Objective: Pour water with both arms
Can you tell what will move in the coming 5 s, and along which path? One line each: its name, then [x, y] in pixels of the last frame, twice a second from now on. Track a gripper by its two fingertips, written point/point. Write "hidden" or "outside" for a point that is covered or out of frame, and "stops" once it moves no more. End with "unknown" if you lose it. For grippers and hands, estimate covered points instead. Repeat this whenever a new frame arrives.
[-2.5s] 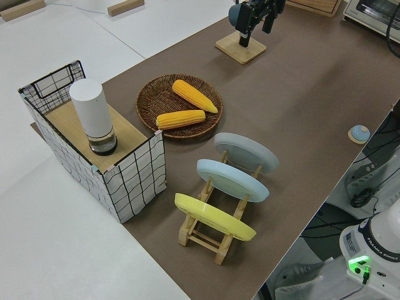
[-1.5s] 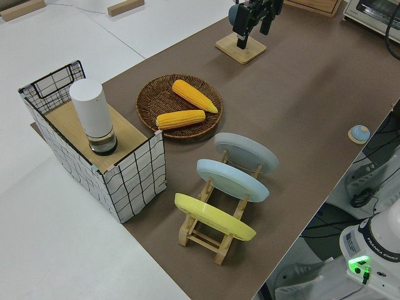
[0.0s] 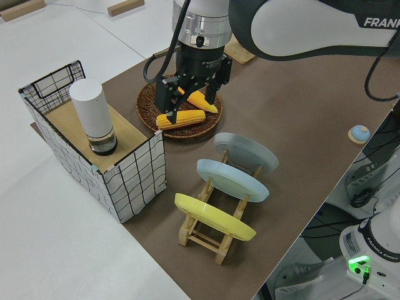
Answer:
robot's left gripper: [207, 103]/[173, 121] [189, 110]/[152, 128] [163, 112]/[126, 135] [132, 111]/[95, 138] [118, 110]/[83, 136] [117, 110]/[84, 134] [115, 114]/[82, 137] [114, 114]/[82, 136] [112, 115]/[83, 136] [106, 118]/[84, 134] [106, 118]/[84, 134]
robot's right gripper: outside outside outside/[287, 0] outside/[280, 2] outside/[274, 3] outside/[270, 0] outside/[268, 0] outside outside outside outside

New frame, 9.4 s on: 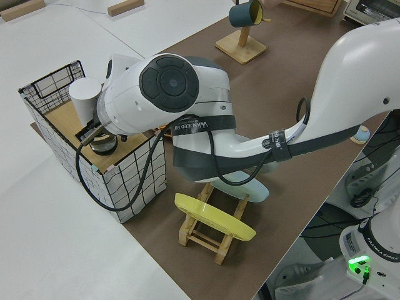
clear bottle with white wrap: [94, 116] [94, 114] [94, 111] [97, 104] [112, 78] [131, 58] [166, 55] [191, 57] [216, 58] [233, 62] [242, 67]
pink mug: [273, 0] [288, 0] [304, 0] [316, 1] [316, 4] [316, 9] [316, 20] [302, 46] [288, 72] [279, 88] [276, 93]
robot's left gripper: [106, 118]/[84, 134] [106, 118]/[84, 134] [105, 117]/[84, 134] [105, 106]/[84, 122] [117, 80]/[97, 97] [144, 63]/[125, 79] [178, 59]/[161, 75] [204, 59]/[189, 73] [226, 64]/[212, 77] [244, 71]/[231, 83] [251, 76]/[239, 88]
robot's right gripper: outside outside outside outside outside [328, 4]/[327, 4] [317, 28]/[316, 27] [306, 55]/[305, 55] [295, 79]/[294, 78] [288, 88]/[287, 88] [285, 93]/[284, 93]

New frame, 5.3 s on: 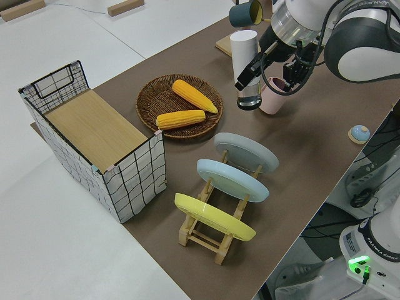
clear bottle with white wrap: [246, 70] [251, 69] [255, 69] [262, 71] [269, 76] [277, 80] [283, 87] [289, 93] [294, 99] [294, 103] [294, 107]
robot's left gripper: [251, 76]/[239, 88] [254, 73]/[240, 86] [263, 75]/[250, 87] [267, 79]/[253, 91] [276, 81]/[261, 92] [284, 86]/[269, 95] [294, 92]/[279, 100] [297, 97]/[281, 105] [301, 107]/[286, 114] [300, 111]/[286, 118] [302, 111]/[289, 118]
robot's right gripper: [284, 93]/[283, 93] [288, 91]/[279, 91] [292, 88]/[277, 87] [295, 77]/[279, 77] [304, 44]/[291, 51] outside/[316, 1] outside outside outside outside outside

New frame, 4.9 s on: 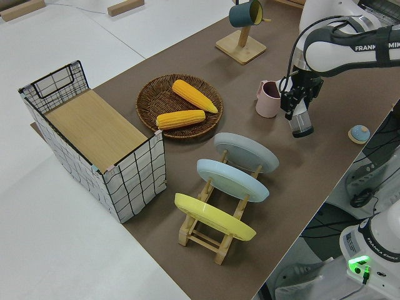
clear bottle with white wrap: [294, 107] [295, 106] [295, 105] [297, 103] [299, 100] [300, 99] [302, 99] [300, 98] [298, 98] [296, 99] [290, 99]
robot's left gripper: [302, 111]/[288, 119] [302, 110]/[289, 117] [303, 109]/[290, 117] [306, 106]/[293, 113] [307, 104]/[295, 112] [310, 104]/[297, 112] [311, 103]/[298, 111] [310, 102]/[298, 110] [307, 102]/[295, 109] [303, 106]/[291, 114] [300, 104]/[287, 112]

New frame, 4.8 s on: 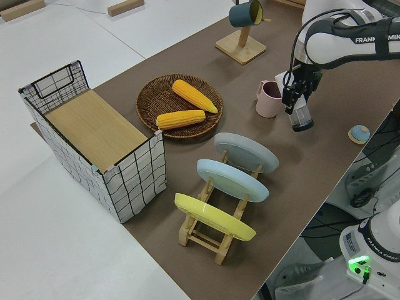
clear bottle with white wrap: [294, 101] [283, 95] [273, 89] [260, 81] [220, 46] [182, 34] [143, 50] [120, 69] [99, 88] [88, 101] [90, 107]
robot's left gripper: [301, 105]/[289, 113] [296, 104]/[284, 113] [274, 94]/[262, 104] [253, 71]/[245, 83] [221, 48]/[214, 61] [179, 34]/[171, 49] [151, 51]/[137, 68] [117, 93]/[95, 111] [104, 102]/[82, 119] [100, 107]/[78, 123] [103, 113]/[80, 127]

